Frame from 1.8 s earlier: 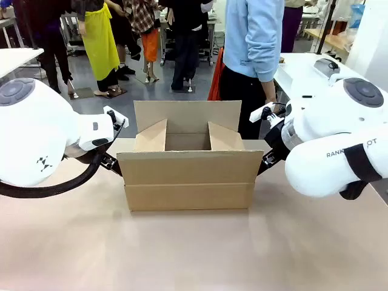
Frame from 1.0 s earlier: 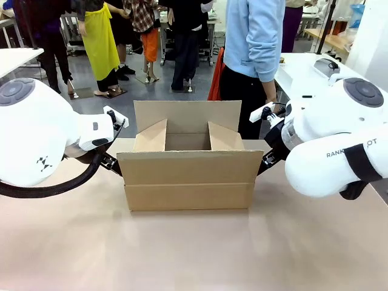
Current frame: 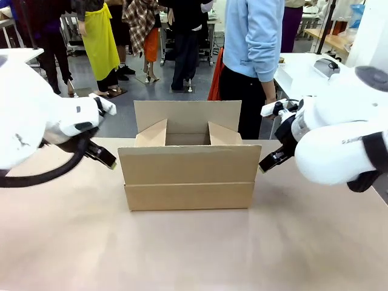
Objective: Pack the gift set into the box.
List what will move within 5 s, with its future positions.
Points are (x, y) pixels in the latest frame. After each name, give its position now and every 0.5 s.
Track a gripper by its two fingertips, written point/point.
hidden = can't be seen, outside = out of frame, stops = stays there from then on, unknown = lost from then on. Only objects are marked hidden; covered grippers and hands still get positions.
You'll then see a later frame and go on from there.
robot's left gripper: (112, 166)/(90, 153) (55, 122)/(34, 131) outside outside (40, 114)/(34, 130) (133, 141)/(115, 141) (138, 125)/(117, 128) (176, 122)/(148, 121) (181, 147)/(153, 144) (182, 143)/(154, 140) (187, 147)/(159, 145)
robot's right gripper: (285, 159)/(262, 169) (324, 132)/(310, 116) outside outside (357, 133)/(350, 110) (270, 143)/(254, 137) (267, 119)/(255, 114) (234, 115)/(239, 124) (236, 125)/(241, 135) stops

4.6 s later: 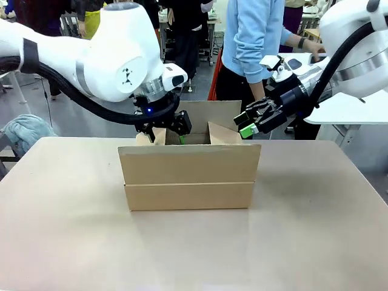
brown cardboard box: (189, 159) (189, 159) (189, 159) (189, 159) (189, 159) (187, 159) (183, 158) stops
robot's left gripper: (184, 143)/(156, 141) (187, 148)/(159, 146) (185, 152)/(157, 150) (169, 148)/(142, 141) (153, 130)/(123, 122) (126, 117)/(93, 115) (112, 132)/(83, 138) (99, 147)/(75, 158) (103, 146)/(78, 155) stops
robot's right gripper: (234, 124)/(240, 134) (234, 124)/(240, 134) (234, 124)/(240, 134) (234, 124)/(240, 134) (234, 124)/(240, 134) (234, 124)/(240, 134) (234, 124)/(240, 134) (234, 124)/(240, 134) (225, 125)/(227, 134) (220, 121)/(203, 131) (225, 123)/(206, 134)

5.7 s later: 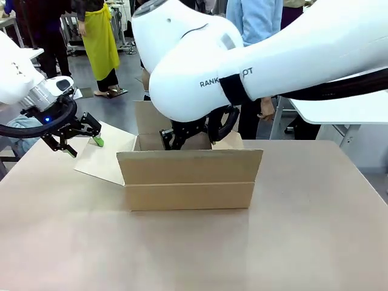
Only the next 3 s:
robot's right gripper: (215, 141)/(186, 154) (214, 147)/(185, 159) (220, 152)/(190, 157) (223, 160)/(195, 166) (238, 152)/(211, 161) (254, 136)/(225, 146) (281, 139)/(250, 144)

